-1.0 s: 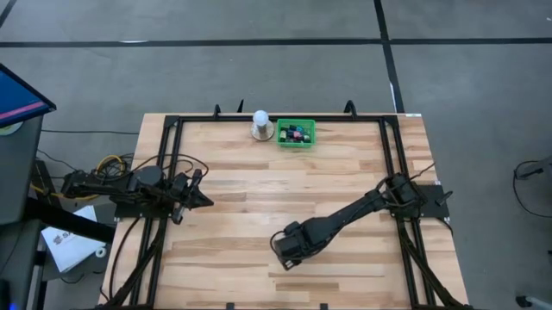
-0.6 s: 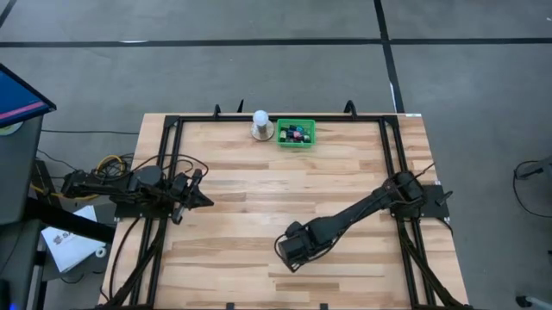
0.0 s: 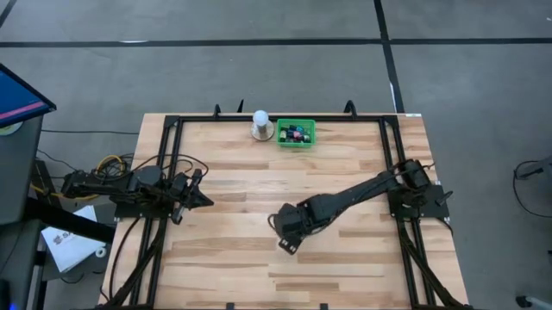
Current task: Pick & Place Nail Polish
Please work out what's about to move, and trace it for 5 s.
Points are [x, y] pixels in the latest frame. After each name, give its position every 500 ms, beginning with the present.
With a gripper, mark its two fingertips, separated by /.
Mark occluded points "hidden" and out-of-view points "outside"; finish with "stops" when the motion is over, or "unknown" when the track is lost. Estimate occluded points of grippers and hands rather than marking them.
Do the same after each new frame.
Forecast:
robot's left gripper: [213, 204]/[213, 204] [213, 205]/[213, 205] [213, 205]/[213, 205] [213, 205]/[213, 205] [213, 204]/[213, 204] [213, 204]/[213, 204] [213, 203]/[213, 203] [214, 201]/[214, 201] [215, 197]/[215, 197] stops
robot's right gripper: [291, 240]/[299, 229] [300, 242]/[298, 227] [304, 239]/[303, 226] [304, 235]/[304, 230] [304, 233]/[303, 231] [299, 224]/[299, 221] [303, 169]/[304, 166] [315, 139]/[317, 137] [309, 137]/[311, 134] [308, 124]/[312, 118] [358, 112]/[358, 112]

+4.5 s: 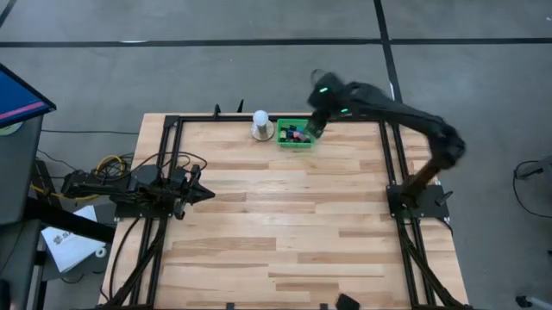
robot's right gripper: [308, 124]/[312, 118] [358, 112]/[358, 112] [361, 140]/[361, 140] [352, 158]/[352, 158] [347, 171]/[347, 171] stops

